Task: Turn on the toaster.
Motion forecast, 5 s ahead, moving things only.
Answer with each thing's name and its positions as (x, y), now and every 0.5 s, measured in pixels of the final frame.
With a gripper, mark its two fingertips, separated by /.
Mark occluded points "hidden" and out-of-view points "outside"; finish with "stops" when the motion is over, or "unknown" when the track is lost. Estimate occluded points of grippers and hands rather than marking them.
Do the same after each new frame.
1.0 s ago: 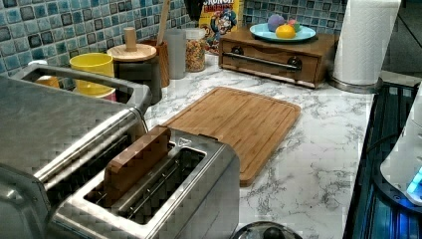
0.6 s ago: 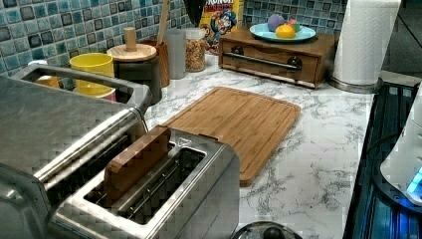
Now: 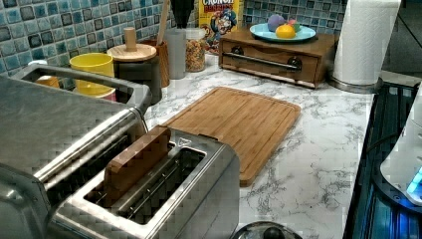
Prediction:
brown wooden toast slice: (138, 170) (138, 170) (138, 170) (138, 170) (138, 170) (138, 170) (138, 170) (139, 186) (139, 190) (136, 196) (136, 196)
black robot gripper: (181, 28)/(185, 27) (194, 63)/(198, 62) (216, 96)/(222, 94) (206, 101)/(213, 100) (193, 107)/(200, 107) (198, 118)/(205, 118) (202, 129)/(210, 129) (205, 155)/(211, 154) (204, 162)/(211, 161) (204, 170)/(210, 168) (204, 166)/(210, 164)

